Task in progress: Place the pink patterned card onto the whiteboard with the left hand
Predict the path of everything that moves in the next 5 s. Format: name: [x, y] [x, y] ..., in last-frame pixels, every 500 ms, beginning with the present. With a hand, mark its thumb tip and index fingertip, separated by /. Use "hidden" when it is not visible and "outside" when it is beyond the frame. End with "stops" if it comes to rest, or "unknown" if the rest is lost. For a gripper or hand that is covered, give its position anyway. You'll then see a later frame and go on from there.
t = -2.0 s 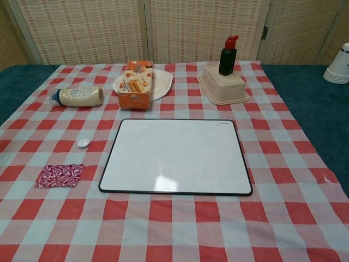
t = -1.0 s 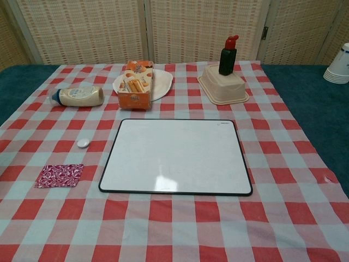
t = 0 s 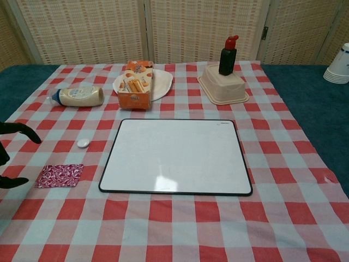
pink patterned card: [59, 176] [59, 176] [59, 176] [59, 176] [59, 176] [59, 176] [59, 176] [59, 176] [60, 176] [62, 164] [100, 148]
left robot hand: [27, 180]/[40, 142] [46, 188]/[56, 152] [47, 186]/[55, 150] [49, 189]/[57, 157] [50, 190]/[59, 158] [50, 191]/[58, 163] [50, 188]/[59, 163] [49, 188]/[58, 163] [50, 189]/[57, 165] [50, 176]/[57, 153] [89, 158]/[95, 136]

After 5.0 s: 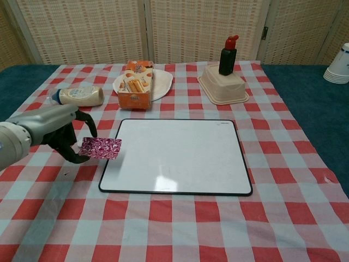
pink patterned card: [100, 148] [148, 141] [162, 148] [167, 150] stops
left robot hand: [89, 158]/[95, 136] [139, 149]/[143, 130] [150, 151]/[154, 128] [119, 138]/[123, 116] [75, 135]/[78, 121] [79, 145]/[83, 132] [82, 147]/[86, 134] [80, 150]/[83, 135] [82, 152]/[86, 138] [80, 151]/[83, 138] [82, 147]/[84, 137]

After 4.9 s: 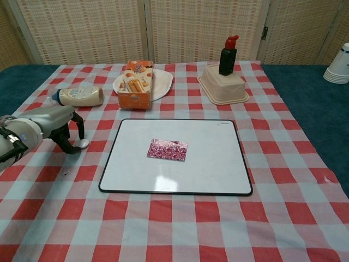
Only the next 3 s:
white round magnet: [83, 144] [94, 134] [148, 141] [172, 144] [174, 140] [172, 145] [172, 147]
left robot hand: [80, 149]/[82, 139] [91, 140]/[93, 129] [145, 147]/[147, 135] [170, 151]/[171, 138] [171, 147]/[172, 135] [165, 138]/[168, 118] [108, 116]/[116, 85]

